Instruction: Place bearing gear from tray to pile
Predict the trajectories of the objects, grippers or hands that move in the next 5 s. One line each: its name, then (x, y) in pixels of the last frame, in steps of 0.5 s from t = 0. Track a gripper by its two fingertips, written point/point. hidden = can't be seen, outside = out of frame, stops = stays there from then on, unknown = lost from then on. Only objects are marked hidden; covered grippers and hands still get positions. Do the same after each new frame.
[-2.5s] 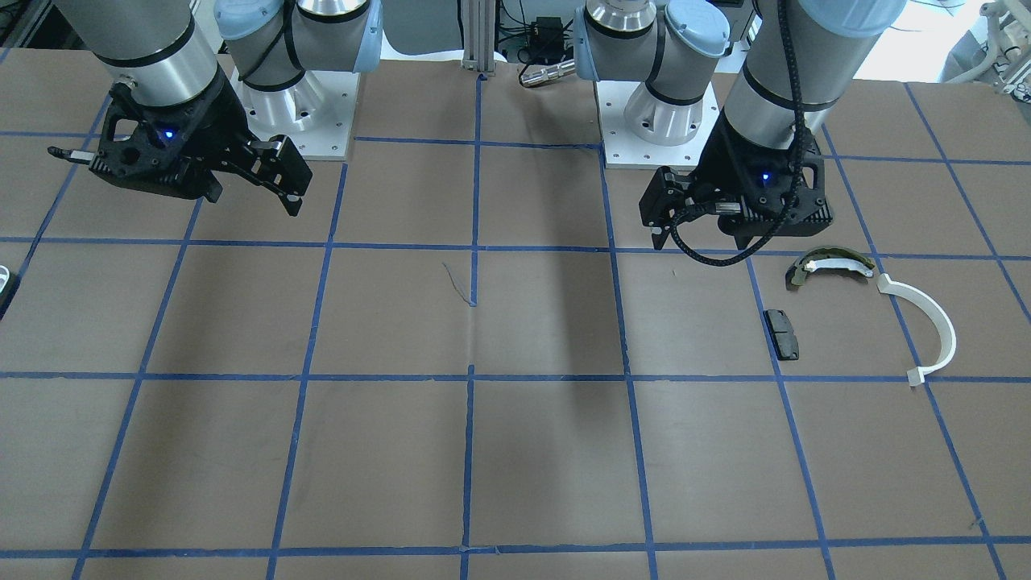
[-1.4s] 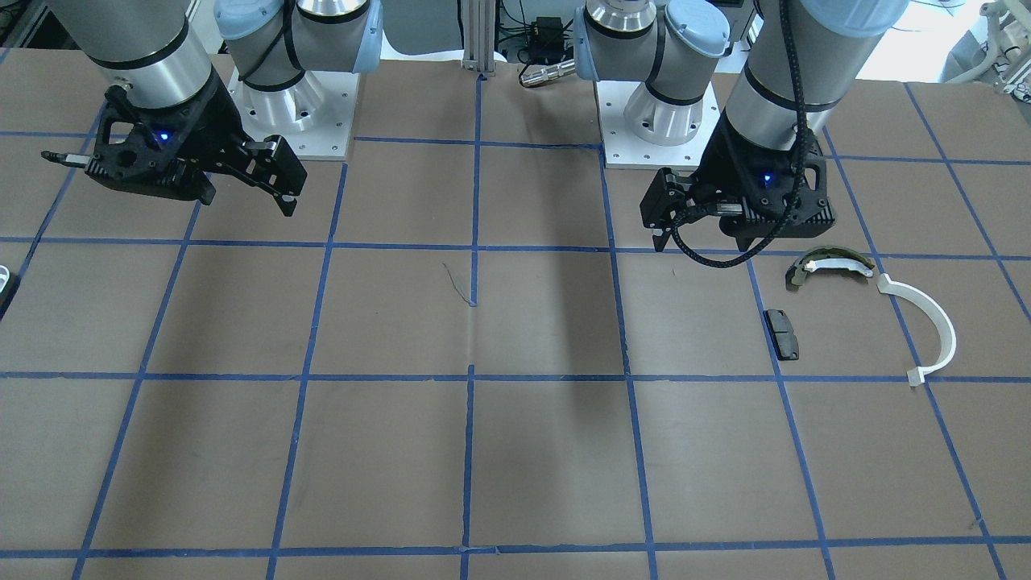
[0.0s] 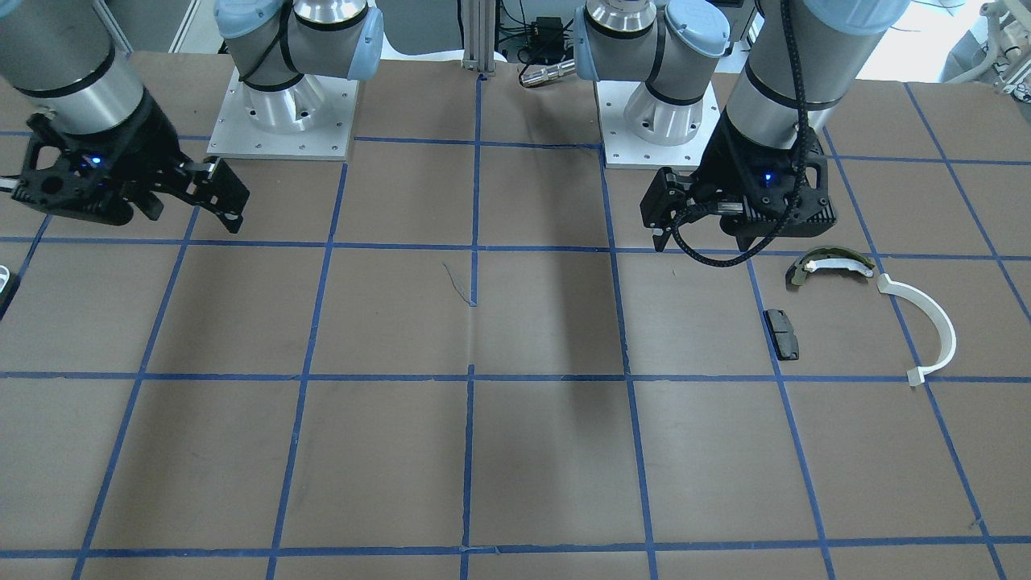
robot's right gripper: (238, 226)/(163, 213) (92, 239)/(16, 237) outside outside outside outside outside outside outside outside outside

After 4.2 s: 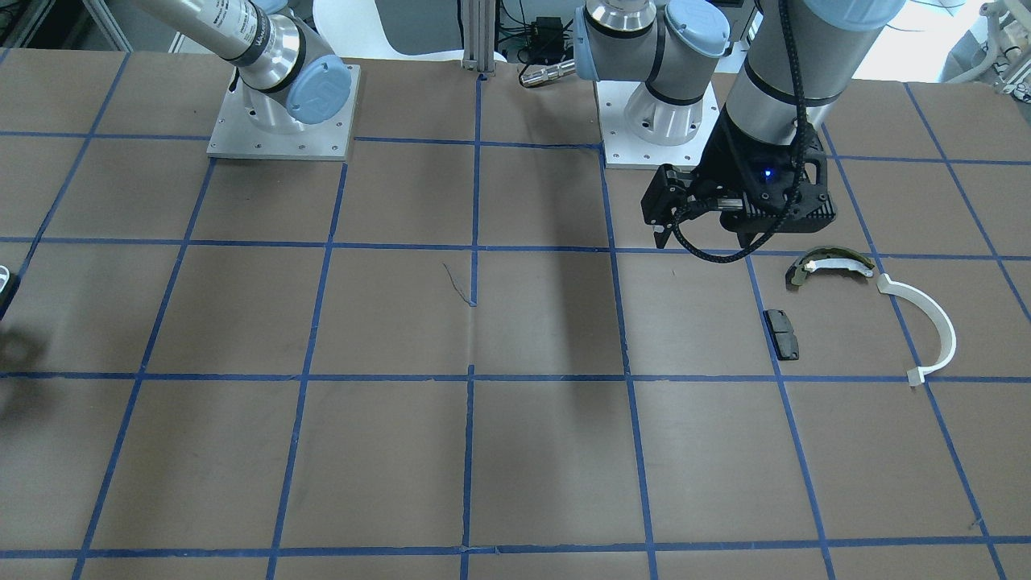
robot's right gripper: outside outside outside (18, 324)/outside (233, 338)/(216, 338) (399, 325)/(384, 323) (480, 320)/(466, 317) (501, 321)/(487, 319) (483, 341)/(430, 331) (313, 333)/(251, 325) (127, 304)/(58, 306)

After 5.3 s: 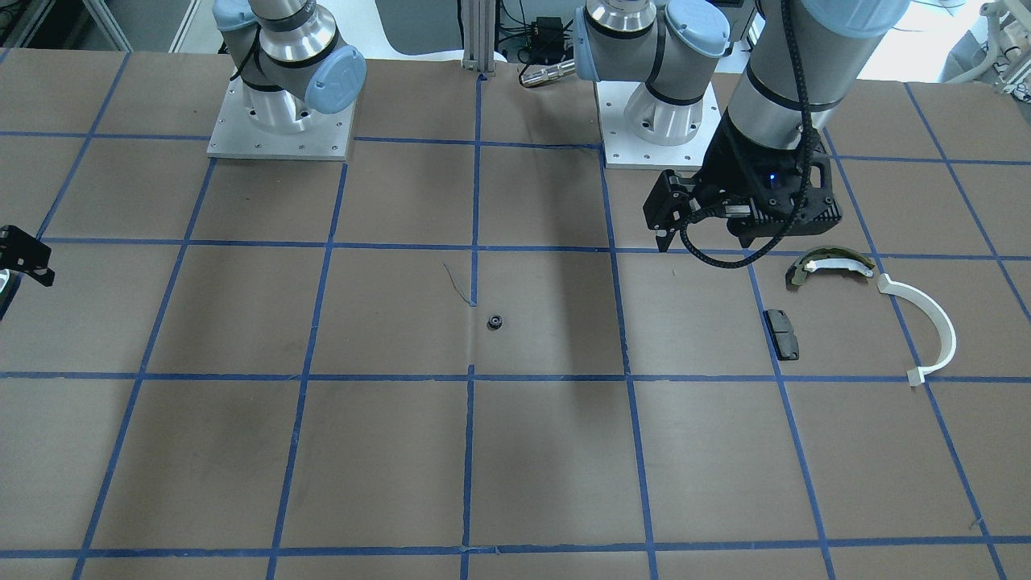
robot's left gripper: (737, 242)/(663, 245) (717, 248)/(646, 253) (615, 280)/(553, 286) (545, 309)/(490, 313) (526, 311)/(473, 313) (522, 316)/(468, 317) (518, 317)/(470, 319) (502, 319)/(488, 319) (517, 323)/(503, 323) (626, 340)/(611, 341) (768, 329)/(754, 330)
robot's right gripper: (46, 283)/outside outside outside outside outside outside outside outside outside (58, 278)/(41, 276) (252, 297)/(235, 292)

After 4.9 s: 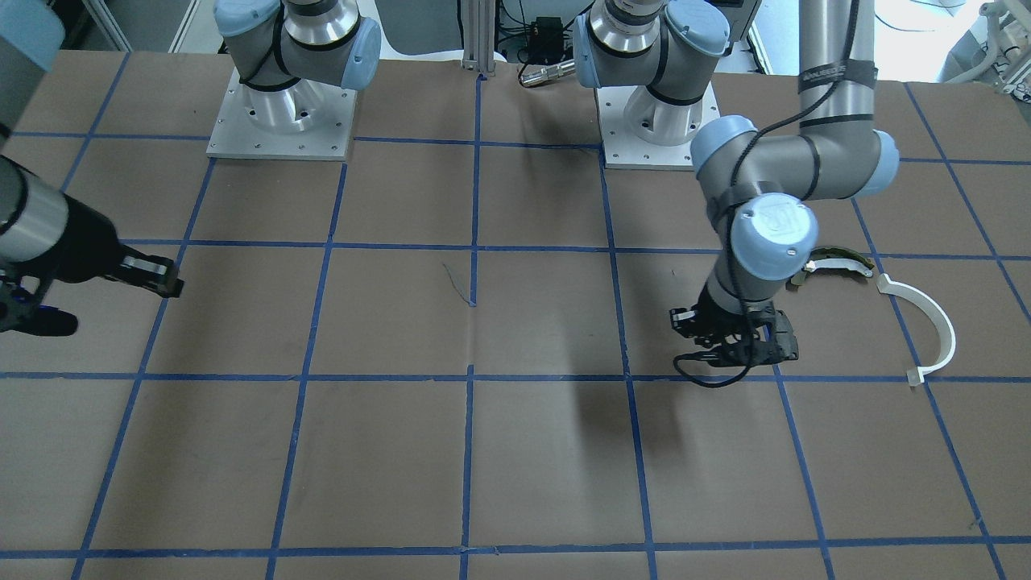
robot's left gripper: (752, 332)/(738, 332) (833, 326)/(818, 326) (848, 325)/(819, 325) (860, 326)/(804, 325) (816, 329)/(761, 331) (756, 333)/(700, 339) (680, 332)/(622, 338) (567, 316)/(510, 319) (528, 322)/(473, 321) (525, 326)/(471, 325) (516, 328)/(477, 327)
robot's right gripper: (223, 294)/(206, 289) (394, 314)/(378, 308) (481, 334)/(467, 329) (502, 334)/(488, 329) (502, 329)/(489, 324) (502, 339)/(458, 322) (406, 324)/(345, 309) (327, 286)/(255, 285) (298, 231)/(217, 230) (294, 219)/(212, 220) (289, 220)/(208, 220)

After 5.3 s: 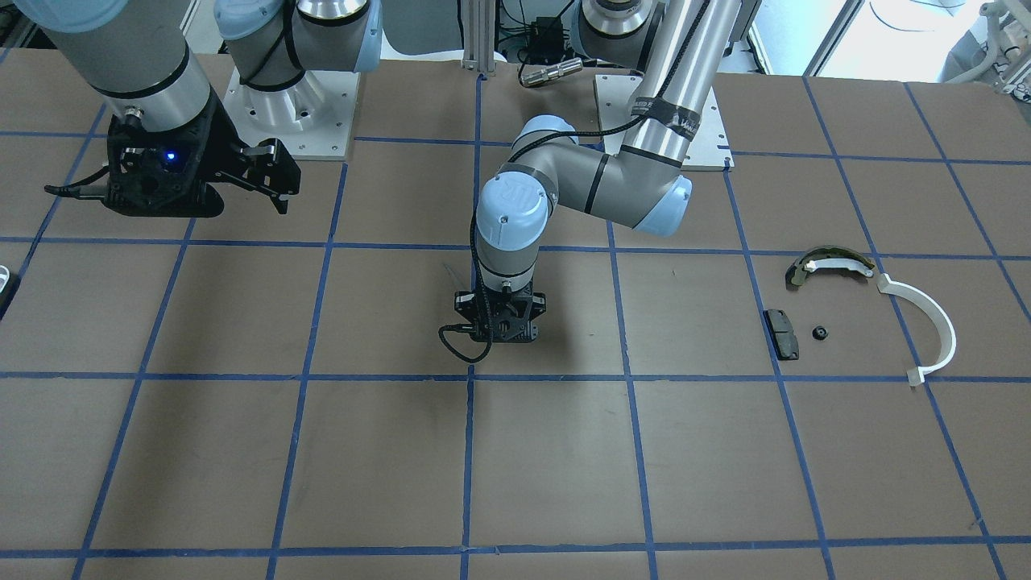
robot's left gripper: (504, 329)/(488, 329) (519, 330)/(504, 330) (635, 327)/(620, 327) (751, 317)/(736, 316) (841, 318)/(827, 317) (850, 324)/(835, 322) (876, 318)/(830, 313) (873, 296)/(815, 290) (801, 245)/(734, 249) (745, 209)/(671, 209) (728, 205)/(654, 202)

